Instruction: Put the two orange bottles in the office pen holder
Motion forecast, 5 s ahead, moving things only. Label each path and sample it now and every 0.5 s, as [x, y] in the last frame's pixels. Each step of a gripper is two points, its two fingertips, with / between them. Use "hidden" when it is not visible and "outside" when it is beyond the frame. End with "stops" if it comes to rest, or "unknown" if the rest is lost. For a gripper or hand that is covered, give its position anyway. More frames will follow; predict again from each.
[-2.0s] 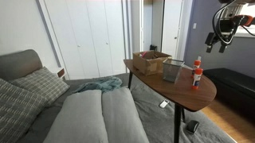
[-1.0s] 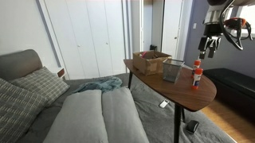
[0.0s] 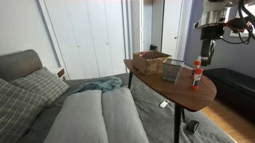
glue stick with orange cap: [197, 79] [197, 79] [197, 79] [197, 79] [196, 78] [195, 59] [183, 45] [175, 49] [173, 58] [176, 65] [177, 69]
gripper: [208, 65]/[204, 66] [205, 65]/[201, 67] [202, 67]/[198, 69] [201, 70]/[198, 72] [200, 71]/[199, 72] [199, 54]/[198, 54] [188, 35]/[187, 36] [174, 43]/[174, 45] [175, 51]/[175, 53] [177, 58]/[177, 60] [179, 61]/[179, 63]

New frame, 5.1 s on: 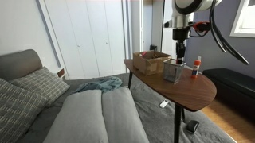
glue stick with orange cap: [196, 69] [196, 69] [196, 69] [196, 69] [196, 69] [196, 69] [196, 69] [192, 54] [188, 42] [178, 45] [175, 55]
gripper: [179, 62]/[180, 63] [178, 59]/[180, 64] [184, 50]/[185, 55] [194, 52]/[195, 56] [195, 58]/[196, 61] [197, 60]/[197, 64] [197, 63]/[197, 65] [196, 50]/[196, 51] [190, 32]/[191, 34] [180, 36]/[182, 37] [176, 46]/[177, 48]

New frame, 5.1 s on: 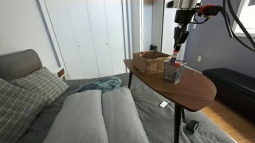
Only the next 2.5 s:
glue stick with orange cap: [174, 58] [175, 64] [175, 68] [175, 71] [174, 73] [174, 73]
gripper: [176, 48]/[177, 50] [176, 54]/[178, 56] [176, 58]/[178, 60] [176, 61]/[178, 63] [174, 54]/[178, 60] [181, 39]/[181, 45]

